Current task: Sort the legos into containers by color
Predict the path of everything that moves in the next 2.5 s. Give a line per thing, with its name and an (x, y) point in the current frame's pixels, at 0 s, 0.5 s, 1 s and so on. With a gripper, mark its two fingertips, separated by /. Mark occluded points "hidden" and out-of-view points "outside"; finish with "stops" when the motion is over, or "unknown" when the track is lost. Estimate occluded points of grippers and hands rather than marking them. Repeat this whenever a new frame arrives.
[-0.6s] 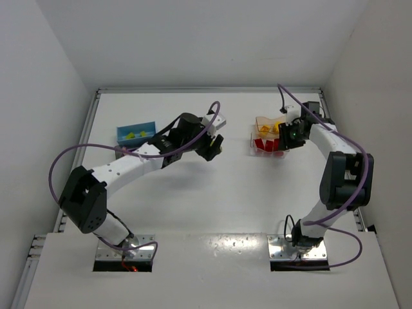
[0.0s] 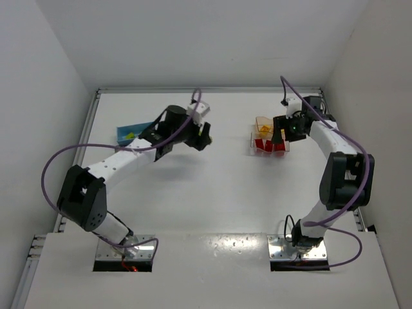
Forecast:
lime green lego brick: (207, 139) hidden hidden (145, 131) hidden hidden
robot's left gripper: (198, 132)/(210, 140) (147, 116)/(161, 116) (132, 119)/(146, 116) (131, 125)/(151, 122) (171, 113)/(191, 118) (187, 134)/(206, 142)
robot's right gripper: (272, 142)/(287, 139) (254, 125)/(268, 121) (252, 126)/(266, 122) (252, 126)/(266, 122) (250, 122)/(266, 118) (246, 135)/(263, 130)

